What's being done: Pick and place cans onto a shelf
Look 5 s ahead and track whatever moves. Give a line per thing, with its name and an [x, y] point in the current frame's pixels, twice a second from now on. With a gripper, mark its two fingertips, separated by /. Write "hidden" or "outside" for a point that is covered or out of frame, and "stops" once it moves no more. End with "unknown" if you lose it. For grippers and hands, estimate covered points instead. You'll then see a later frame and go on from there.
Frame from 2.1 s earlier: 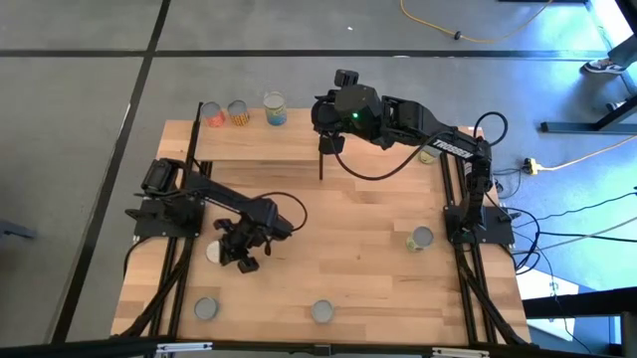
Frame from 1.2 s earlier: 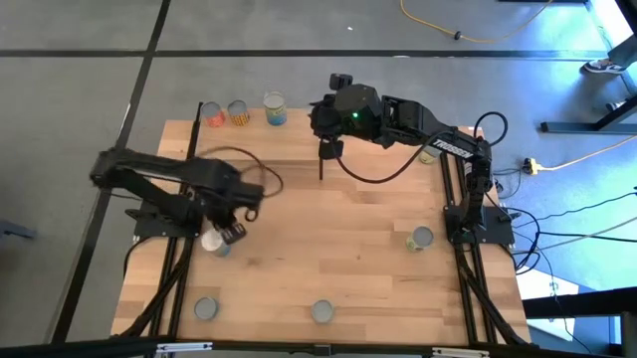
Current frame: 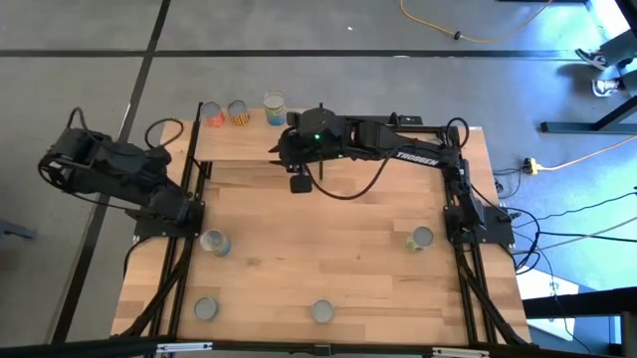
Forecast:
blue-labelled can: [216, 244] [216, 244] [216, 244] [216, 244] [216, 244] [216, 244] [216, 244] [216, 244] [216, 244] [223, 242] [230, 240]
robot's left gripper: [186, 193]/[186, 195] [182, 216]/[183, 217] [185, 215]/[186, 216] [200, 217]/[201, 221] [210, 222]/[211, 225] [208, 224]/[209, 228] [211, 226]/[213, 230] [212, 227]/[214, 231] [212, 228]/[214, 231] [214, 231]/[214, 231] [222, 229]/[222, 229]
robot's right gripper: [270, 161]/[270, 152] [270, 161]/[270, 151] [271, 157]/[271, 147] [275, 150]/[275, 140] [275, 150]/[275, 140] [276, 150]/[275, 140] [276, 150]/[275, 140] [276, 150]/[275, 140] [276, 150]/[275, 140] [276, 150]/[275, 140] [281, 147]/[281, 137]

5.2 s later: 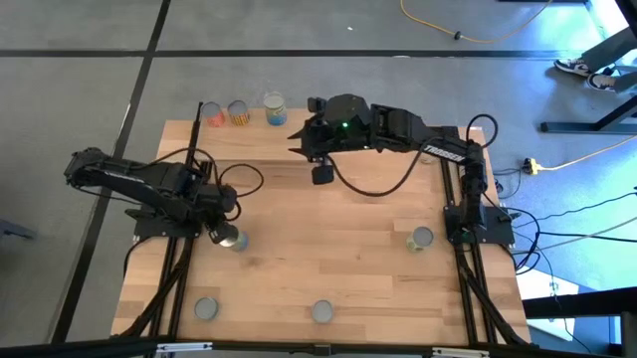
blue-labelled can: [233, 239] [248, 205] [263, 171] [284, 143] [289, 145] [288, 143] stops
robot's left gripper: [224, 227]/[224, 227] [239, 208]/[239, 208] [250, 162]/[250, 162] [272, 128]/[272, 128] [282, 132]/[282, 132] [280, 128]/[280, 129] [279, 122]/[280, 124] [277, 129]/[277, 129] [275, 150]/[275, 151] [265, 148]/[265, 148] [274, 145]/[274, 145]
robot's right gripper: [289, 149]/[289, 139] [307, 152]/[307, 143] [331, 152]/[330, 143] [339, 154]/[338, 145] stops

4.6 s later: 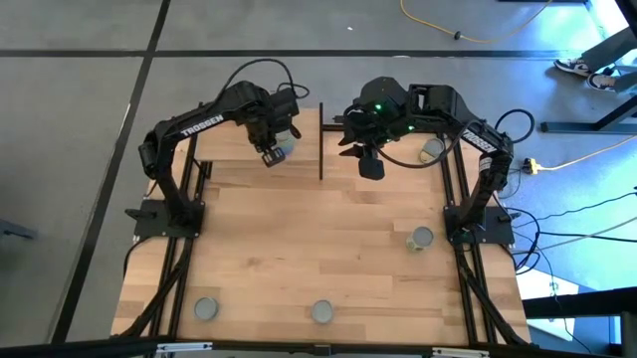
blue-labelled can: [284, 141] [285, 140] [291, 132] [291, 130] [291, 130] hidden hidden hidden hidden [294, 113] [299, 109]
robot's left gripper: [266, 149]/[266, 149] [275, 145]/[275, 145] [287, 141]/[287, 141] [275, 143]/[275, 143] [259, 127]/[259, 127] [239, 118]/[239, 118] stops
robot's right gripper: [341, 155]/[340, 146] [341, 155]/[340, 146] [340, 154]/[339, 146] [335, 151]/[334, 142] [298, 150]/[299, 144] [276, 148]/[276, 147] [278, 133]/[278, 133] [283, 131]/[283, 131] [291, 124]/[291, 124] [297, 115]/[297, 115] [302, 109]/[302, 109]

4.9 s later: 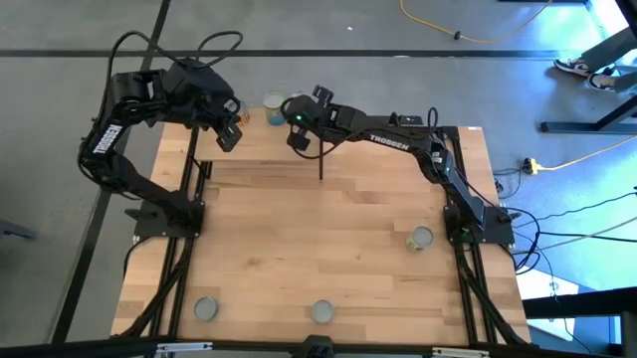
robot's left gripper: [240, 119]/[240, 119] [241, 119]/[241, 119] [242, 124]/[242, 124] [245, 131]/[245, 131] [247, 136]/[247, 136] [245, 131]/[245, 131] [247, 132]/[247, 132] [257, 134]/[257, 134] stops
robot's right gripper: [302, 110]/[302, 110] [307, 113]/[307, 113] [349, 116]/[349, 116] [376, 138]/[376, 138] [394, 121]/[394, 121] [409, 130]/[409, 130] [434, 159]/[434, 159] [432, 163]/[439, 162] [426, 148]/[433, 147] stops

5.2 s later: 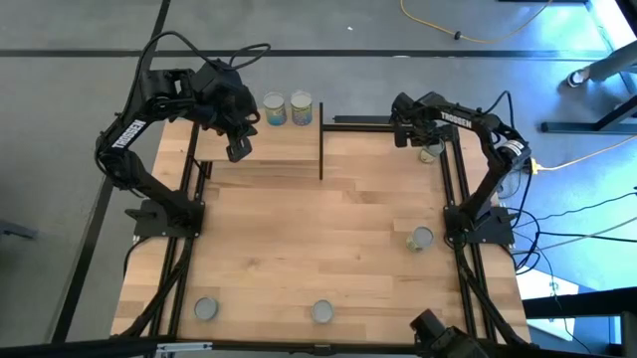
green-labelled can: [431, 151] [433, 150] [429, 151] [405, 158] [364, 184] [327, 209] hidden hidden hidden [314, 219] [314, 219]
robot's left gripper: [257, 133]/[257, 133] [257, 133]/[257, 133] [257, 133]/[257, 133] [257, 135]/[257, 135] [257, 135]/[257, 135] [257, 135]/[257, 135] [257, 137]/[257, 137] [258, 138]/[258, 138] [258, 138]/[258, 138] [259, 139]/[261, 143] [287, 166]/[289, 170]
robot's right gripper: [424, 146]/[430, 145] [426, 146]/[427, 146] [424, 146]/[424, 146] [399, 151]/[399, 151] [366, 186]/[366, 185] [332, 210]/[332, 210] [311, 221]/[311, 220] [315, 227]/[314, 224] [309, 222]/[307, 214] [324, 199]/[322, 190] [361, 174]/[359, 163]

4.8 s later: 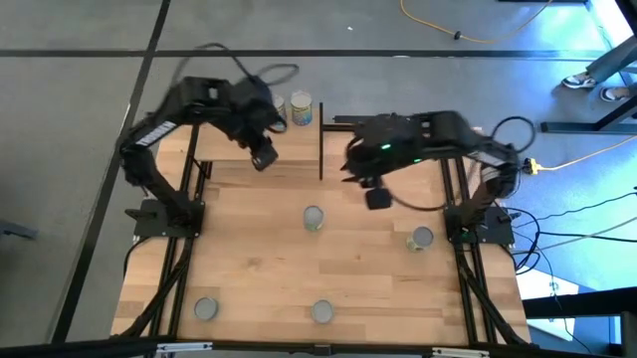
green-labelled can: [314, 219] [314, 219] [314, 219] [314, 219] [314, 219] [314, 219] [314, 219] [309, 215] [297, 205] [290, 171] [280, 147]
robot's left gripper: [272, 149]/[274, 153] [302, 177]/[304, 180] [313, 201]/[315, 204] [312, 201]/[314, 204] [306, 204]/[308, 207] [312, 204]/[313, 207] [315, 204]/[316, 208] [315, 207]/[315, 208] [295, 196]/[295, 196] [280, 161]/[280, 161] [267, 137]/[267, 137]
robot's right gripper: [344, 182]/[342, 172] [386, 169]/[384, 158] [399, 168]/[397, 157] stops

